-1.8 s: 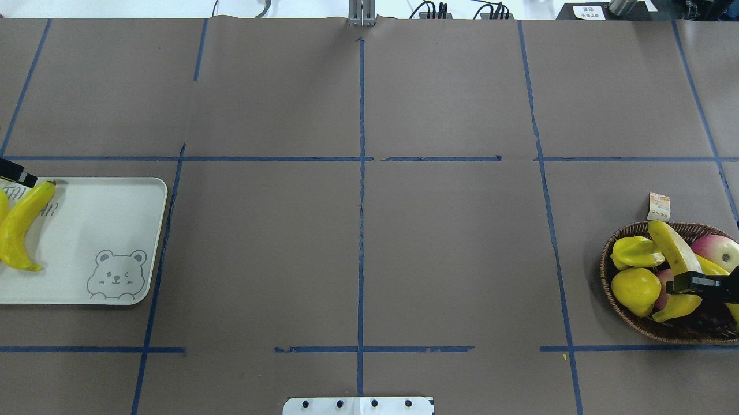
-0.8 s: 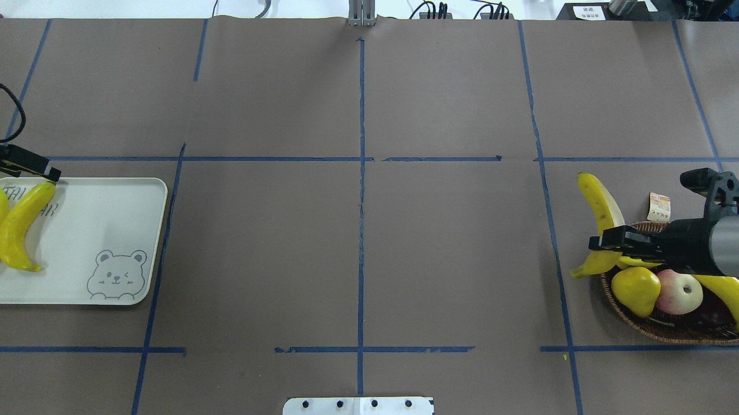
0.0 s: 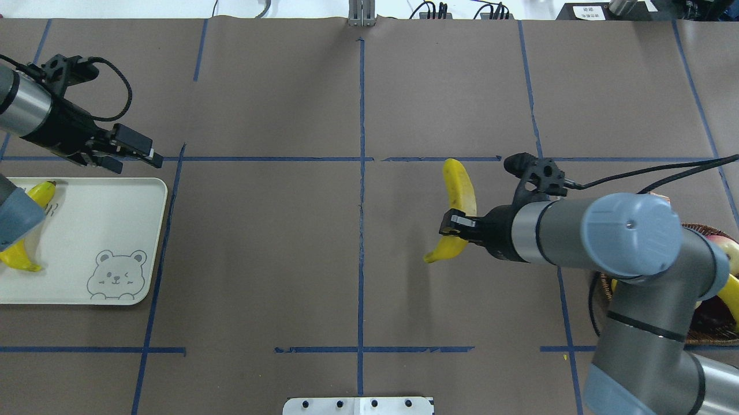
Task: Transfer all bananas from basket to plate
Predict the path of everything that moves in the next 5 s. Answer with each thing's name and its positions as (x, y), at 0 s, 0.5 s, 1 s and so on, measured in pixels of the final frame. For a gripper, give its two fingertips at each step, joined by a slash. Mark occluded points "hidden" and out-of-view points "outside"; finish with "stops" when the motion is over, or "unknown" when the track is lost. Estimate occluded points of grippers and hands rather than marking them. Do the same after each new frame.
yellow banana: (457, 211) (403, 213) (360, 217) (346, 226) (332, 235) (323, 240) (320, 239) (318, 239) (287, 228) (254, 221) (204, 222)
robot's left gripper: (127, 170)/(164, 165) (220, 183)/(260, 169) (270, 197)/(312, 180) (301, 212)/(344, 196) (314, 219)/(349, 206) (323, 220)/(345, 212) (325, 219)/(341, 213) (323, 216)/(337, 210) (296, 207)/(310, 200) (261, 197)/(275, 191) (210, 200)/(228, 197)
robot's right gripper: (440, 229)/(458, 235) (376, 235)/(394, 242) (342, 236)/(359, 243) (319, 246)/(337, 253) (309, 250)/(327, 256) (308, 250)/(326, 257) (307, 249)/(326, 257) (303, 238)/(346, 256) (364, 224)/(407, 243) (416, 223)/(463, 239) (439, 218)/(488, 233)

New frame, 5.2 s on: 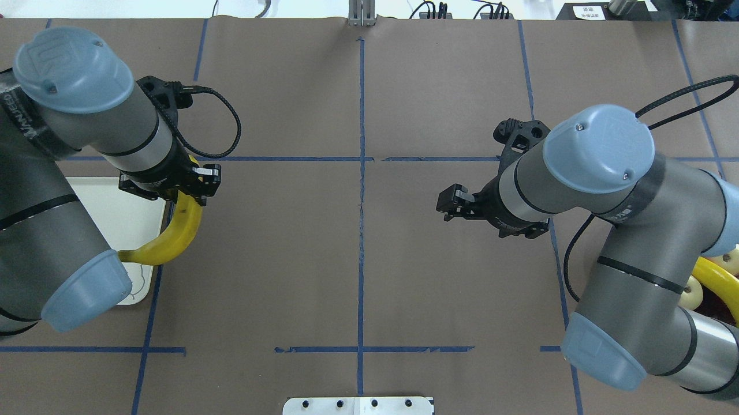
yellow banana: (177, 222) (101, 204) (75, 210) (56, 219) (43, 227) (51, 228) stops
robot's left gripper: (183, 202)/(202, 201) (109, 184)/(129, 185) (60, 178)/(79, 174) (51, 194)/(67, 188) (46, 204)/(61, 199) (41, 207)/(72, 195) (55, 210)/(93, 196) (76, 217)/(114, 205) (80, 217)/(117, 205) stops
robot's right gripper: (450, 216)/(500, 231) (490, 222)/(544, 230) (499, 224)/(554, 230) (500, 224)/(554, 230) (500, 223)/(554, 230) (500, 223)/(555, 230) (544, 229)/(600, 232) (624, 249)/(684, 245) (665, 266)/(718, 260) (702, 283)/outside (722, 295)/outside

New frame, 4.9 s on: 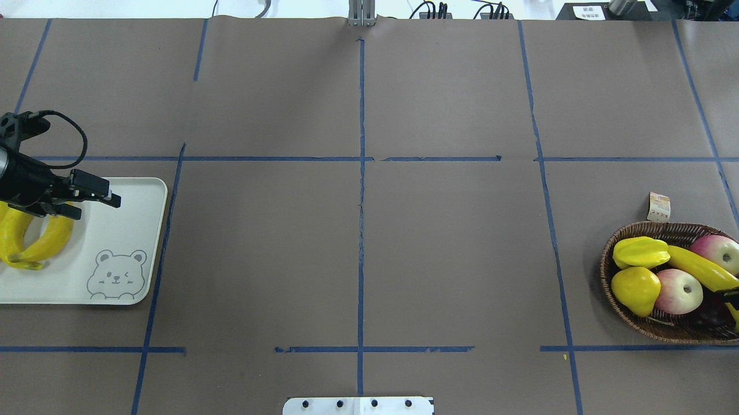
bright yellow banana: (711, 277) (711, 277) (711, 276) (710, 270) (711, 249) (689, 222) (640, 201) (559, 206) (478, 211) (424, 222) (392, 238)
robot's left gripper: (82, 215)/(119, 204) (83, 214)/(121, 203) (85, 213)/(122, 202) (85, 213)/(122, 202) (91, 208)/(128, 197) (124, 194)/(160, 185) (195, 196)/(231, 186) (265, 207)/(303, 191) (326, 207)/(364, 185) (363, 206)/(401, 180) (373, 210)/(411, 184)
robot's right gripper: (720, 294)/outside (721, 297)/outside (716, 299)/outside (720, 294)/(734, 283) (732, 271)/outside (691, 226)/(706, 221) (628, 205)/(642, 203) (542, 205)/(557, 206) (462, 213)/(477, 217) (399, 235)/(414, 239) (379, 247)/(395, 251)

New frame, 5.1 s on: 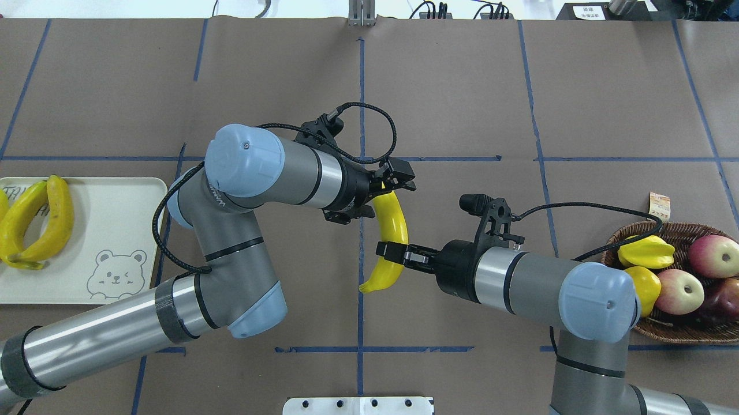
bright yellow banana: (388, 240) (388, 240) (388, 239) (378, 239) (339, 238) (286, 242) (215, 240) (163, 235) (129, 229) (94, 223) (79, 222)
robot's left gripper: (374, 211)/(412, 186) (383, 212)/(410, 195) (389, 209)/(405, 199) (384, 209)/(399, 199) (346, 207)/(361, 198) (291, 217)/(310, 212) (220, 224)/(240, 219) (143, 193)/(162, 183) (108, 187)/(123, 175) (89, 194)/(103, 183) (72, 197)/(86, 187)
robot's right gripper: (379, 247)/(394, 251) (378, 247)/(394, 251) (378, 247)/(395, 251) (376, 243)/(412, 251) (412, 224)/(450, 235) (462, 202)/(504, 217) (526, 218)/(578, 223) (600, 229)/(654, 224) (617, 229)/(672, 222) stops

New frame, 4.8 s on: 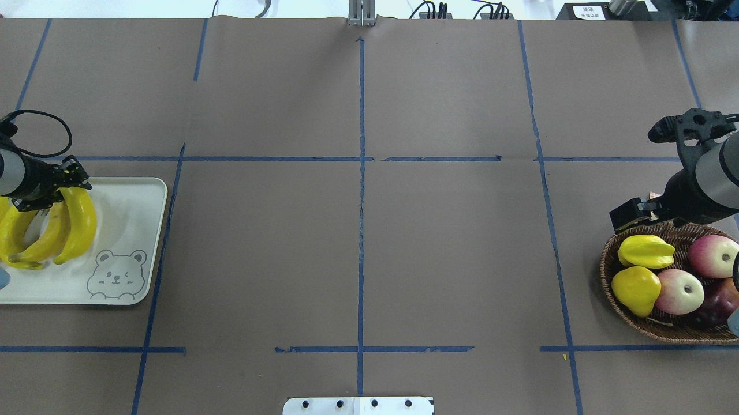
robot's left gripper: (75, 197)/(89, 186) (66, 199)/(89, 182) (20, 176)/(55, 152) outside/(6, 160) outside outside outside outside outside outside outside
robot's right gripper: (617, 228)/(672, 221) (616, 228)/(671, 221) (621, 223)/(676, 216) (662, 209)/(718, 199) outside outside outside outside outside outside outside

